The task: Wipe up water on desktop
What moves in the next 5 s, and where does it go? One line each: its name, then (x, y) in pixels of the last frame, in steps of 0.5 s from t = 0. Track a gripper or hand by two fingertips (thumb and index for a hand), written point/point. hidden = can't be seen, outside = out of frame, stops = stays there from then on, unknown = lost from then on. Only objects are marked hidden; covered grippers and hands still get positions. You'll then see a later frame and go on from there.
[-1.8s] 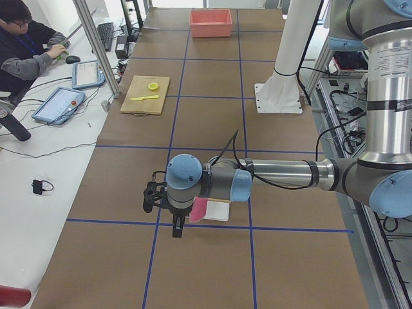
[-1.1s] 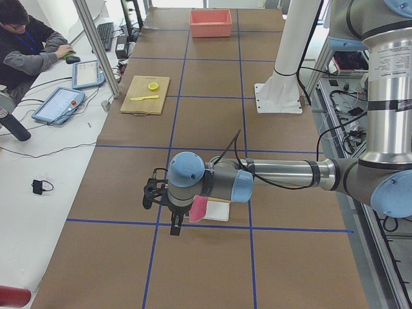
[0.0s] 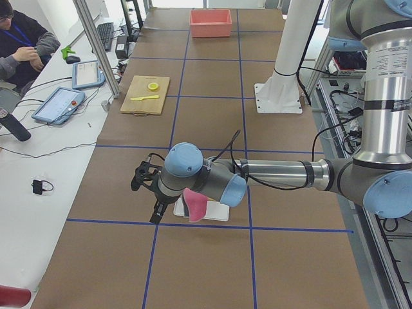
pink cloth: (196, 205) (196, 205) (196, 205) (196, 205) (196, 205) (196, 205) (194, 203) (191, 202) (176, 191) (167, 179) (161, 169)
hand on the left: (33, 49)/(38, 55) (32, 49)/(36, 56) (31, 49)/(34, 56) (31, 49)/(34, 55) (31, 48)/(35, 54) (30, 48)/(35, 54) (30, 50)/(34, 55) (30, 51)/(33, 56) (27, 52)/(31, 57) stops
hand on the right: (36, 59)/(40, 71) (32, 61)/(35, 72) (29, 62)/(31, 74) (27, 62)/(29, 74) (28, 62)/(29, 74) (29, 62)/(30, 75) (30, 63)/(31, 76) stops
robot's left gripper: (153, 217)/(163, 194) (162, 212)/(171, 190) (183, 208)/(187, 187) (188, 208)/(191, 189) (188, 205)/(191, 191) (189, 198)/(189, 196) (188, 196)/(188, 195) (185, 193)/(186, 192) (173, 182)/(173, 181) (155, 163)/(155, 162) (147, 149)/(147, 149)

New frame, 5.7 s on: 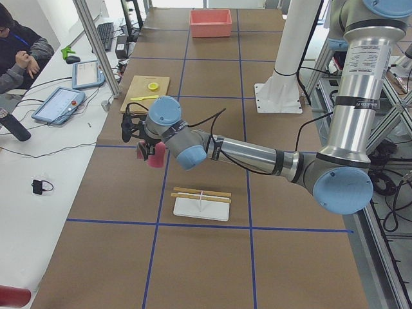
pink cloth: (153, 154) (160, 124) (166, 99) (172, 85) (180, 78) (190, 73) (202, 69) (203, 69) (204, 68) (201, 66) (197, 64)
robot's left gripper: (147, 144)/(147, 143) (151, 120)/(151, 120) (162, 92)/(162, 92) (167, 77)/(167, 76) (174, 70)/(174, 69) (192, 64)/(191, 63) (200, 61)/(200, 60) (200, 61)/(200, 61) (200, 62)/(200, 61) (194, 72)/(192, 65) (173, 94)/(172, 78)
robot's right gripper: outside (196, 6)/(192, 3) (192, 34)/(188, 30) (203, 60)/(196, 54) (206, 71)/(200, 64) (204, 72)/(197, 64) (203, 72)/(197, 64) (200, 71)/(198, 68) (199, 69)/(199, 69) (197, 66)/(197, 66) (191, 60)/(190, 60)

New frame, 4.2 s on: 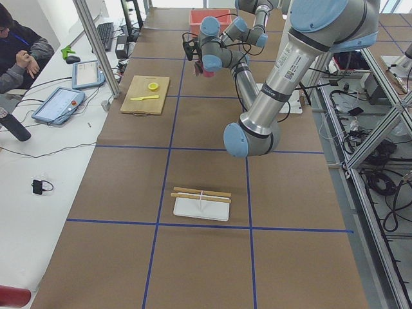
pink cloth: (204, 68) (200, 65) (195, 63) (190, 61) (187, 59) (187, 58) (188, 56) (188, 57) (190, 64) (191, 81) (191, 82)
robot's left gripper: (200, 63)/(200, 62) (187, 78)/(185, 67) (167, 104)/(167, 88) (144, 140)/(153, 126) (123, 196)/(138, 178) (129, 248)/(143, 223) (132, 253)/(145, 228) (132, 254)/(146, 228) (133, 255)/(146, 229) (134, 256)/(147, 230) (136, 257)/(149, 232)
robot's right gripper: (199, 69)/(199, 69) (195, 64)/(195, 64) (189, 59)/(188, 58) (183, 54)/(183, 54) (182, 51)/(181, 51) (185, 48)/(185, 48) (188, 43)/(188, 43) (191, 49)/(191, 49) (194, 63)/(194, 63) (195, 84)/(195, 83) (196, 89)/(196, 89)

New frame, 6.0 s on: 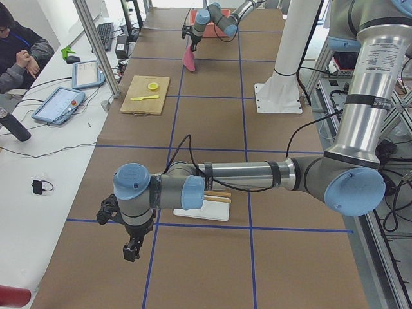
pink cloth: (189, 59) (189, 56) (190, 69) (190, 80) (190, 89) (190, 81) (190, 69) (189, 59) (189, 56) (191, 39) (195, 15)
robot's right gripper: (192, 52)/(192, 52) (190, 48)/(190, 48) (191, 66)/(191, 66) (195, 83)/(195, 83) (194, 87)/(194, 87) (194, 75)/(194, 74) (192, 60)/(192, 60) (192, 51)/(192, 51) (190, 48)/(190, 47) (189, 30)/(189, 30) (195, 2)/(195, 2)

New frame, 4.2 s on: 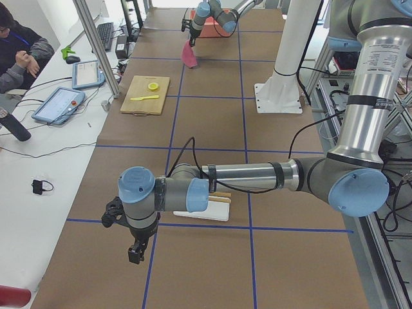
pink cloth: (189, 55) (192, 31) (196, 8) (202, 6) (207, 7) (210, 12) (212, 17) (214, 21) stops
robot's left gripper: (141, 259)/(153, 233) (141, 259)/(153, 233) (141, 259)/(154, 233) (141, 259)/(153, 233) (143, 259)/(155, 233) (144, 258)/(156, 232) (144, 258)/(156, 233) (146, 259)/(157, 233) (150, 259)/(160, 233) (155, 258)/(165, 232) (156, 257)/(166, 231)
robot's right gripper: (189, 45)/(189, 45) (190, 19)/(190, 19) outside outside outside (219, 1)/(219, 1) (211, 0)/outside outside (202, 4)/outside (202, 8)/(203, 2) (203, 9)/(204, 3)

